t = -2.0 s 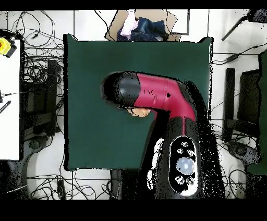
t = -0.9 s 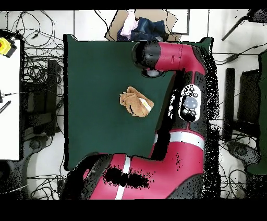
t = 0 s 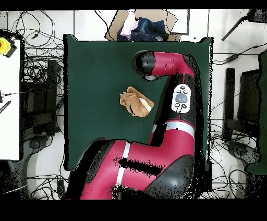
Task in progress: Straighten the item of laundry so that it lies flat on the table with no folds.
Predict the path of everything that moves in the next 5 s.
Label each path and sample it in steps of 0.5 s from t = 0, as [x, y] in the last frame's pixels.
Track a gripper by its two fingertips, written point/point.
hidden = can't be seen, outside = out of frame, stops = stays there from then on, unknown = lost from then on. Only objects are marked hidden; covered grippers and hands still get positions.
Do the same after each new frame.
gripper: [153, 70]/[160, 69] [156, 66]/[163, 65] [157, 64]/[164, 64] [157, 70]/[165, 70] [163, 68]/[171, 68] [171, 73]/[180, 73] [181, 79]/[189, 80] [184, 85]/[193, 85] [185, 85]/[193, 85] [185, 87]/[193, 87] [179, 93]/[187, 93]

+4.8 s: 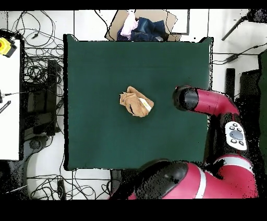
gripper: [184, 90]/[192, 90] [176, 94]/[183, 94] [175, 93]/[183, 93] [176, 93]/[183, 93] [176, 93]/[183, 93] [176, 93]/[183, 93] [176, 93]/[183, 93] [176, 93]/[183, 93] [175, 93]/[183, 93] [175, 93]/[182, 93] [163, 88]/[170, 88]

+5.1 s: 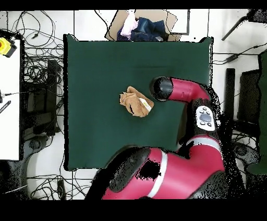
tan towel: [137, 103] [137, 103] [137, 103] [136, 104] [131, 110] stops
gripper: [159, 86]/[167, 86] [143, 81]/[151, 81] [137, 81]/[144, 80] [145, 93]/[152, 93] [147, 107]/[154, 107] [144, 101]/[151, 100] [142, 91]/[150, 91] [142, 79]/[150, 80] [133, 94]/[141, 94] [127, 104]/[135, 104] [134, 97]/[141, 97]

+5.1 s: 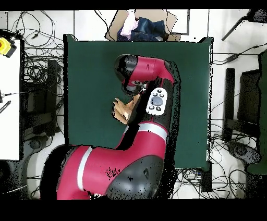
gripper: [134, 97]/[142, 97] [137, 95]/[144, 96] [134, 97]/[142, 97] [135, 97]/[141, 97] [138, 96]/[138, 96] [138, 93]/[138, 93] [135, 93]/[142, 93] [134, 91]/[141, 91] [130, 97]/[137, 98] [128, 102]/[135, 103] [134, 96]/[141, 96]

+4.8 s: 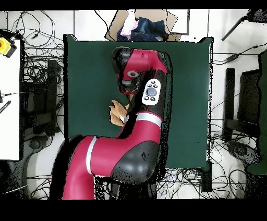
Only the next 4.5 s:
gripper: [132, 98]/[139, 99] [143, 89]/[150, 90] [147, 92]/[155, 92] [147, 91]/[155, 92] [139, 85]/[147, 86] [133, 84]/[141, 86] [133, 86]/[141, 87] [133, 95]/[140, 96] [135, 99]/[142, 100] [137, 97]/[144, 97]

